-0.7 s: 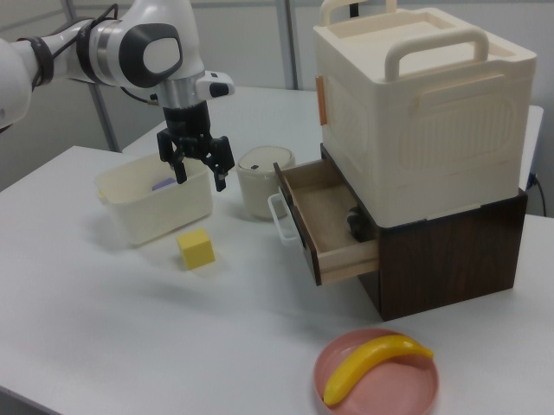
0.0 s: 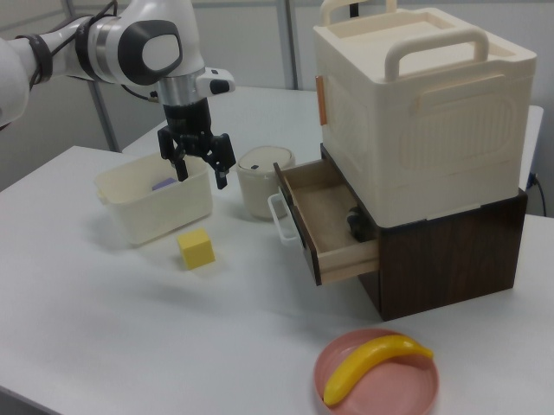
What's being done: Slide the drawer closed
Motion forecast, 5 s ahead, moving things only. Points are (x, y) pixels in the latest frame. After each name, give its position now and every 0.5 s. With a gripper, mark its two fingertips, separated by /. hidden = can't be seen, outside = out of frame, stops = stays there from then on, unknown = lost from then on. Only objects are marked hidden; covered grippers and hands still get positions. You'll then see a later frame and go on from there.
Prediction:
wooden drawer with white handle: (331, 220) (331, 220) (331, 220) (331, 220) (331, 220) (335, 219) (351, 216) (364, 213) (376, 211) (384, 209) (384, 209)
gripper: (222, 187)/(186, 180) (232, 186)/(196, 178) (241, 181)/(205, 172) (241, 180)/(206, 172) (233, 183)/(209, 176) (237, 198)/(236, 197) (273, 219)/(272, 218) (321, 209)/(320, 207) (328, 212)/(325, 209) (263, 199)/(254, 194) (222, 179)/(189, 169)

